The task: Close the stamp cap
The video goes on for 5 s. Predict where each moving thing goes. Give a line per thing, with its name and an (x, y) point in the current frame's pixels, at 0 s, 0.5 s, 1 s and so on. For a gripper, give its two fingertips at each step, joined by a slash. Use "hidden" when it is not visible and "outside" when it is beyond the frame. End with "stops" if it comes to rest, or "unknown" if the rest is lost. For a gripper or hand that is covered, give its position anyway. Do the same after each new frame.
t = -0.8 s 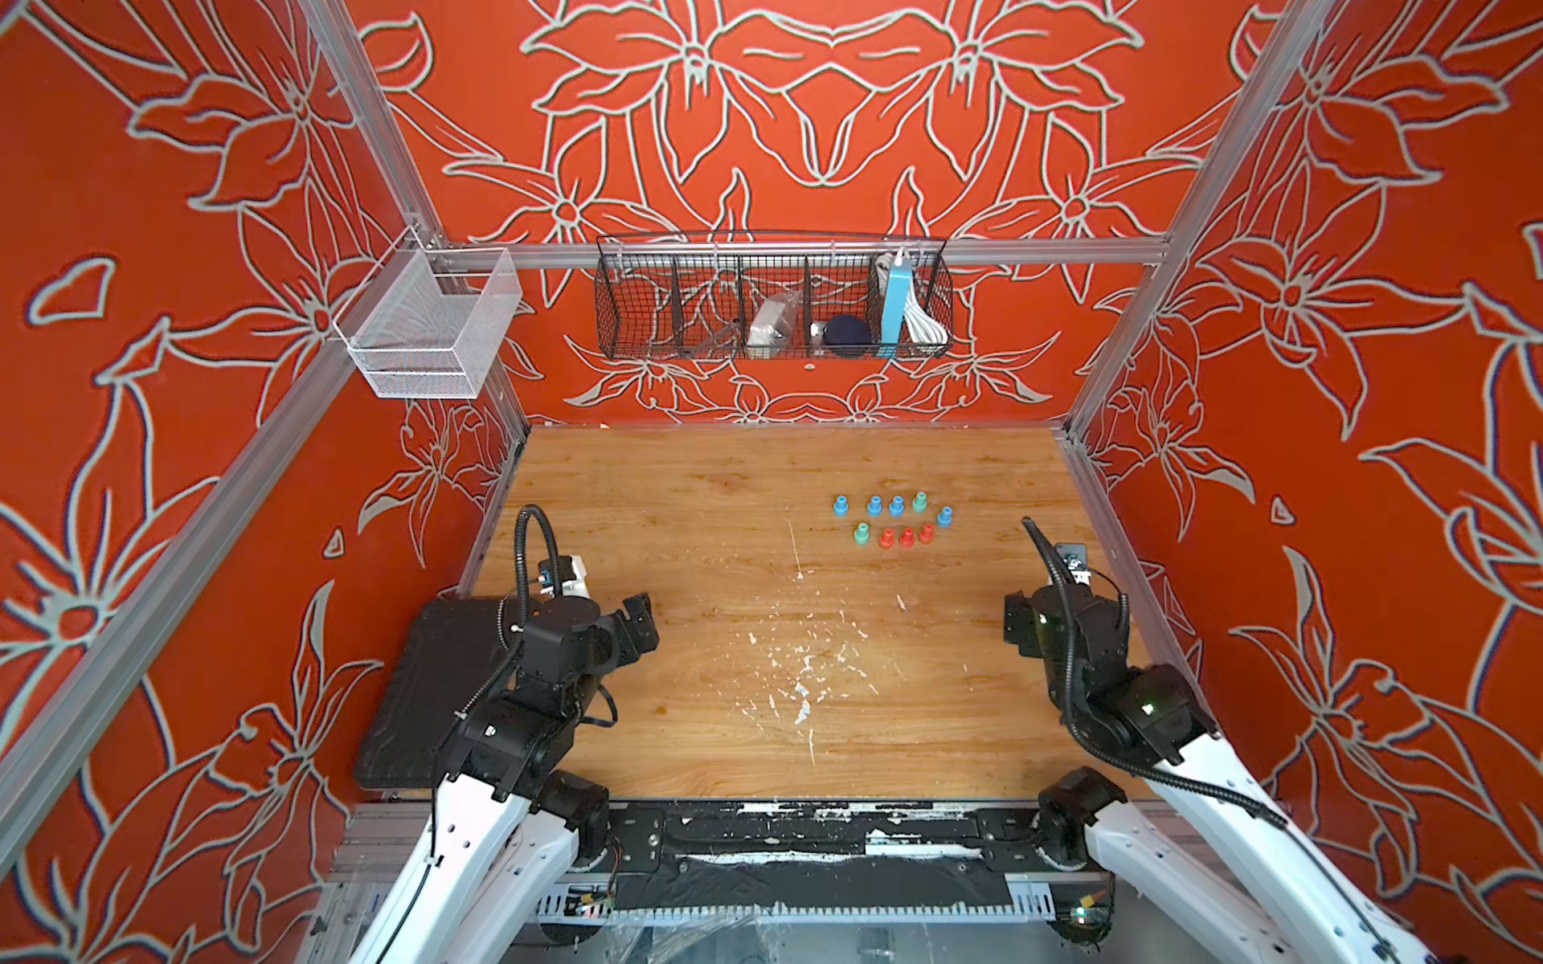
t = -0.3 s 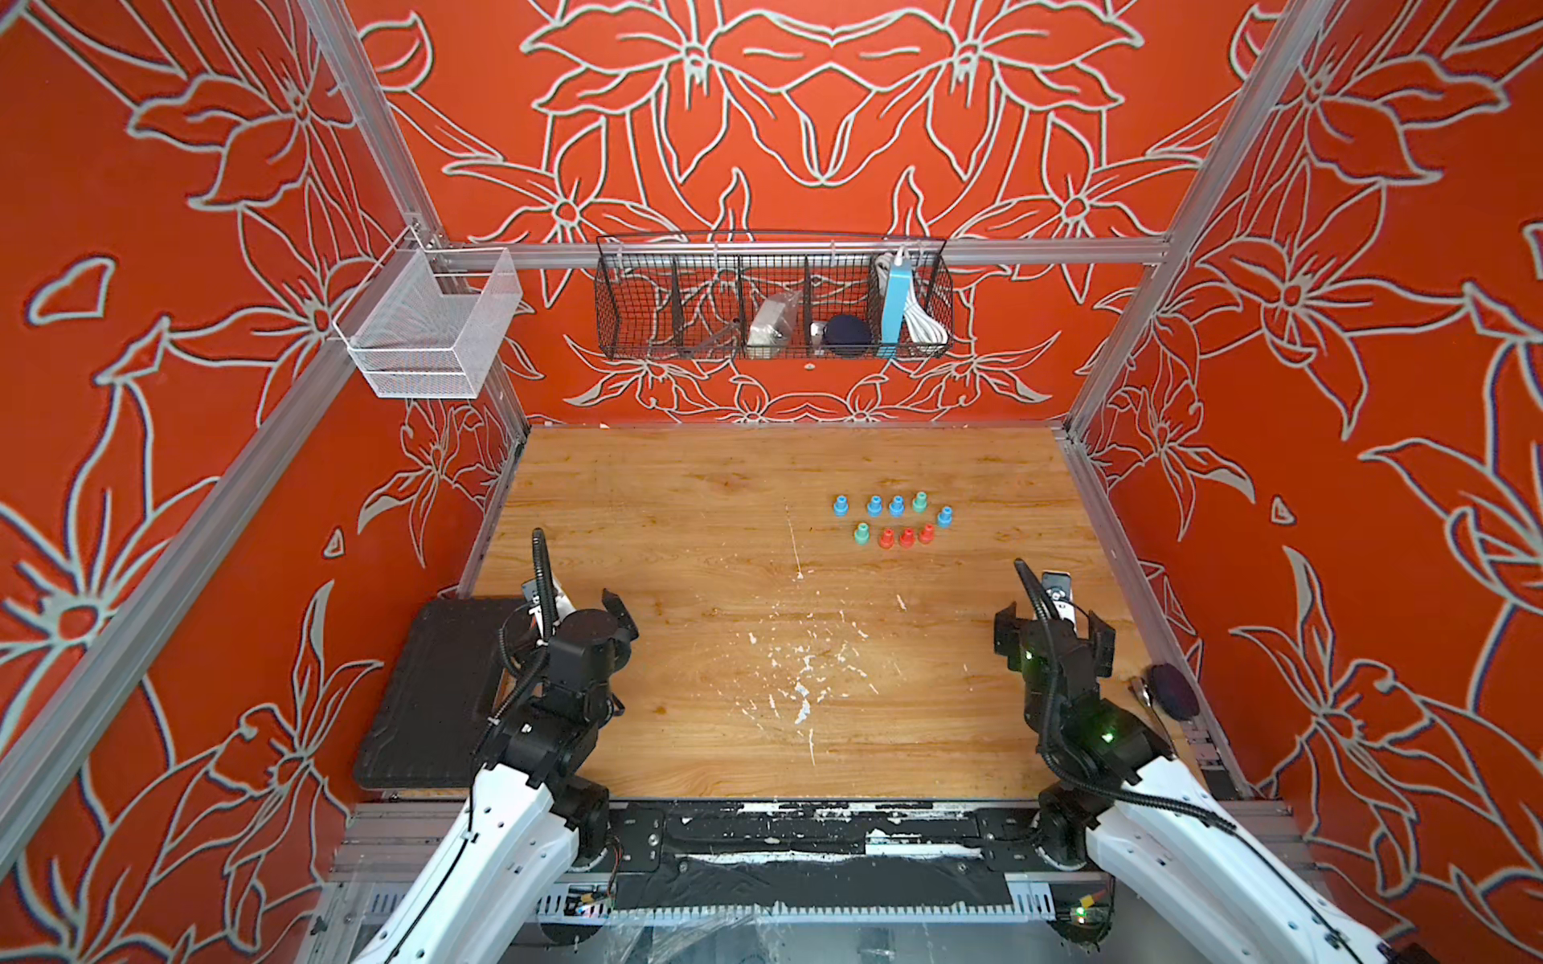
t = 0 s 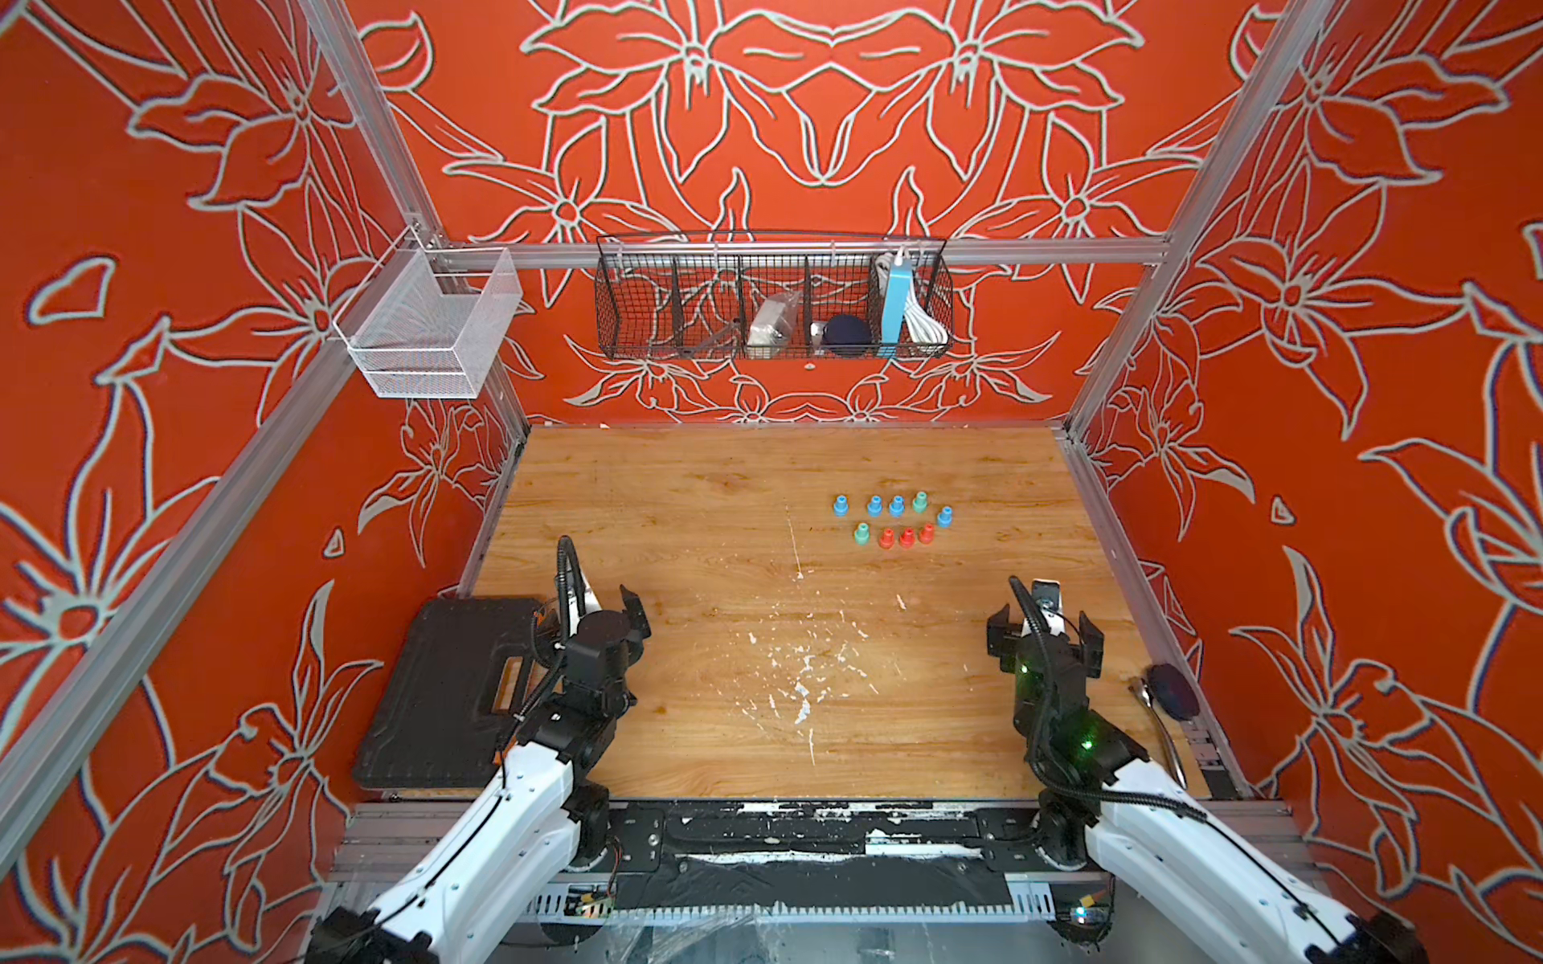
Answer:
left gripper: (567, 590)/(588, 588) (550, 562)/(569, 559) (567, 552)/(586, 550) (578, 545)/(598, 544) stops
right gripper: (1034, 583)/(1058, 583) (998, 530)/(1017, 530) (1008, 527)/(1027, 527) stops

